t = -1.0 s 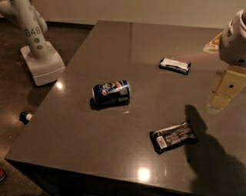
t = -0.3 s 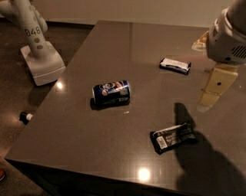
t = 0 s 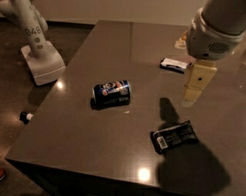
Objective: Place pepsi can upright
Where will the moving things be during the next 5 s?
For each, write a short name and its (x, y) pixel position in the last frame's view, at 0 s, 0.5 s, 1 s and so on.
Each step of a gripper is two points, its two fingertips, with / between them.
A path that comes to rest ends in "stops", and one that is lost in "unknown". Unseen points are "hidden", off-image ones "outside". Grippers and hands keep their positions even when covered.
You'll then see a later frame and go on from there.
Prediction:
blue Pepsi can: (111, 93) (111, 93) (111, 93) (111, 93) (111, 93) (112, 94) (115, 90) (119, 82) (125, 68) (130, 66) (134, 66)
robot gripper: (187, 104)/(176, 46) (152, 100)/(141, 49) (133, 102)/(122, 55) (122, 109)/(113, 64) (111, 116)/(103, 72) (104, 110)/(101, 83) (104, 103)/(102, 83) (107, 91)/(107, 73) (111, 72)/(112, 55) (118, 65)/(117, 52) (124, 61)/(124, 50)

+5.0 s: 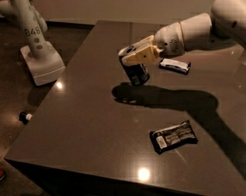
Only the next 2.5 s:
blue Pepsi can: (134, 66) (138, 67) (140, 70) (142, 72) stops
robot gripper: (124, 61)/(124, 50) (130, 62)/(131, 51) (135, 65)/(137, 53) (137, 66)/(140, 54) (136, 67)/(141, 54) (136, 68)/(143, 54)

